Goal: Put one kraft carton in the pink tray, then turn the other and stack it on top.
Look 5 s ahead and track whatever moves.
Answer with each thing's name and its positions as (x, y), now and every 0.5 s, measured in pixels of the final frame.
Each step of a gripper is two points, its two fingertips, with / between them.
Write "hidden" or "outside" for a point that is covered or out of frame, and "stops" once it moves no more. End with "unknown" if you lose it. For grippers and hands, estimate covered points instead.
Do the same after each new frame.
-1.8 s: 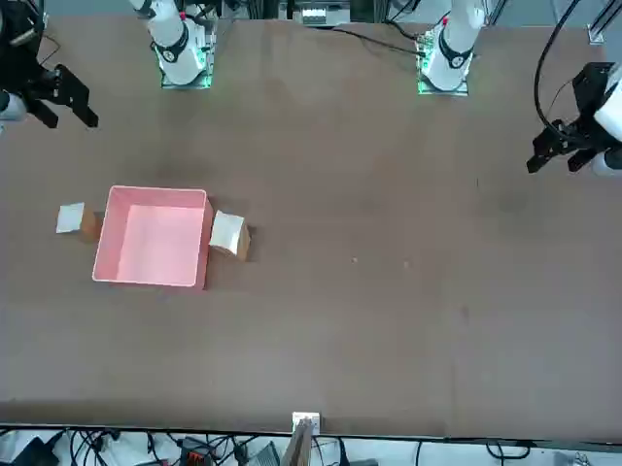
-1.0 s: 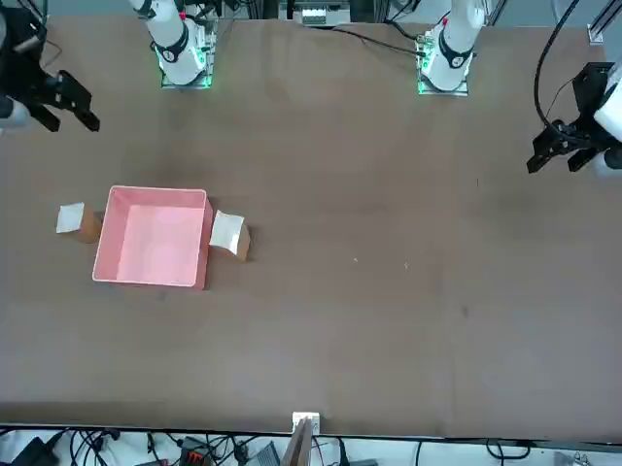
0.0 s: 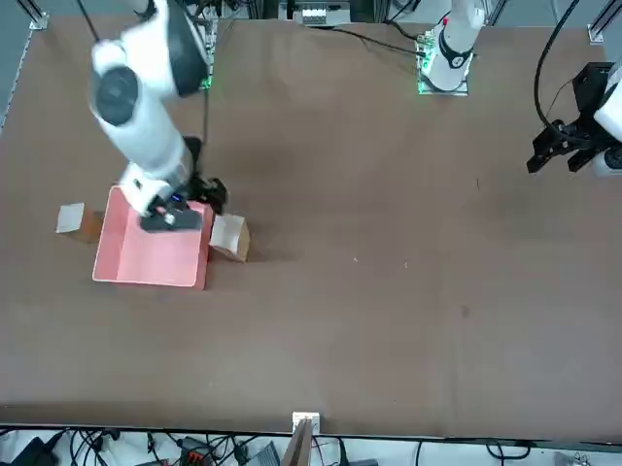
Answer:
larger kraft carton with white top: (230, 236) (230, 236) (230, 236) (230, 236) (226, 236) (207, 238) (176, 233) (132, 215) (120, 217) (127, 225) (138, 233)
left gripper: (222, 213)/(185, 214) (243, 234)/(210, 233) (248, 236)/(215, 233) (248, 235)/(216, 232) (243, 234)/(213, 232) (223, 228)/(193, 231) (190, 213)/(162, 225) (136, 192)/(112, 215) (123, 194)/(102, 217) (129, 203)/(111, 222) (137, 213)/(122, 228)

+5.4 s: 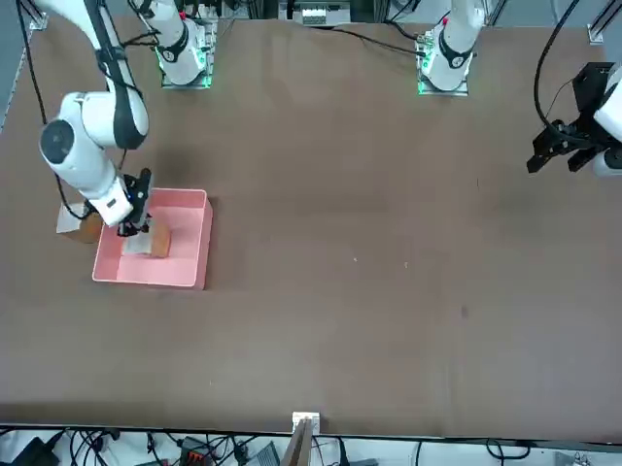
left gripper: (147, 218)/(134, 234) (152, 213)/(139, 240) (127, 202)/(111, 232) (103, 192)/(84, 224) (90, 191)/(68, 220) (87, 201)/(64, 219) (84, 211)/(59, 217) (91, 216)/(65, 221) (96, 220)/(69, 224) (92, 222)/(69, 226) (79, 218)/(58, 223)

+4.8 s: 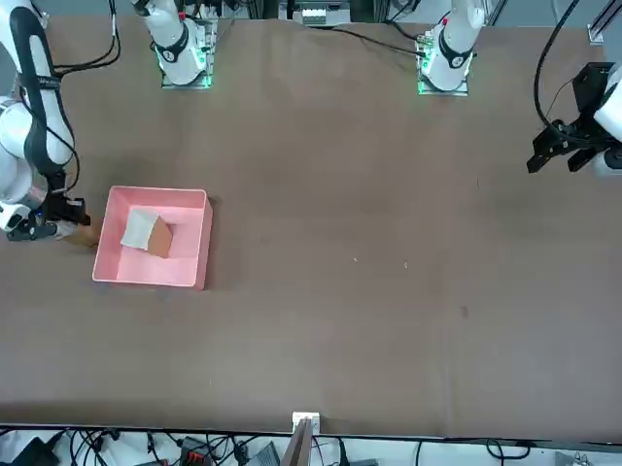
smaller kraft carton with white top: (77, 227) (62, 221) (73, 216) (95, 218) (117, 223) (120, 229) (125, 228) (126, 223) (126, 220) (126, 221) (129, 224)
left gripper: (88, 222)/(68, 226) (71, 213)/(47, 220) (83, 209)/(56, 218) (105, 210)/(78, 219) (126, 208)/(102, 223) (124, 205)/(105, 229) (129, 207)/(110, 226) (130, 204)/(112, 219) stops

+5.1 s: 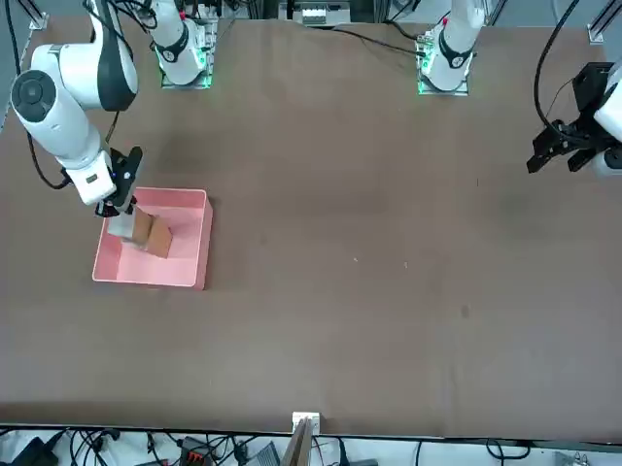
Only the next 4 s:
smaller kraft carton with white top: (130, 225) (148, 232) stops
left gripper: (134, 204)/(116, 217) (138, 196)/(121, 222) (130, 184)/(106, 219) (118, 178)/(85, 202) (108, 170)/(70, 180) (100, 158)/(60, 157) (87, 153)/(47, 149) (90, 151)/(51, 149) (91, 147)/(52, 147)

